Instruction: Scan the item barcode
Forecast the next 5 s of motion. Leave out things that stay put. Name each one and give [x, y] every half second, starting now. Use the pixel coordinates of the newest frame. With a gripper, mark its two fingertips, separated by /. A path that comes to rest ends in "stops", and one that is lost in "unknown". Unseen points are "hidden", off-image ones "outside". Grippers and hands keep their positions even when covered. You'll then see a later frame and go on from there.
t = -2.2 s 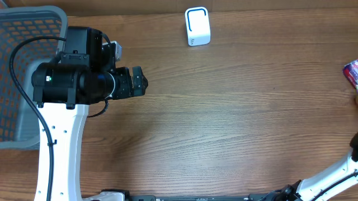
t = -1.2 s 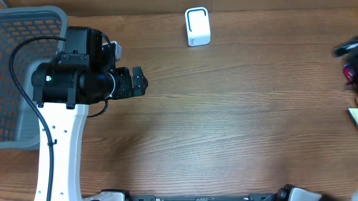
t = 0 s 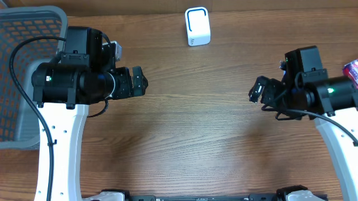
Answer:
robot's left gripper: [113, 90]/[144, 84] [113, 90]/[144, 84] [113, 90]/[144, 84] [113, 90]/[144, 84] [113, 90]/[144, 84] [113, 90]/[144, 84] [113, 90]/[144, 84] [111, 96]/[143, 90] [120, 101]/[150, 110] [118, 121]/[148, 131] [117, 113]/[148, 123]
robot's right gripper: [250, 94]/[279, 105] [257, 102]/[283, 104] [254, 110]/[279, 107] [260, 110]/[286, 106] [263, 112]/[288, 111] stops

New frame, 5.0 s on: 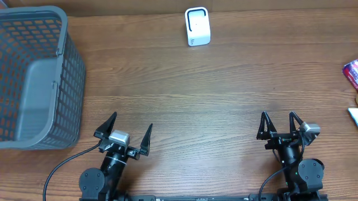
robot's left gripper: [117, 113]/[148, 123] [115, 114]/[144, 119] [107, 118]/[136, 118] stops

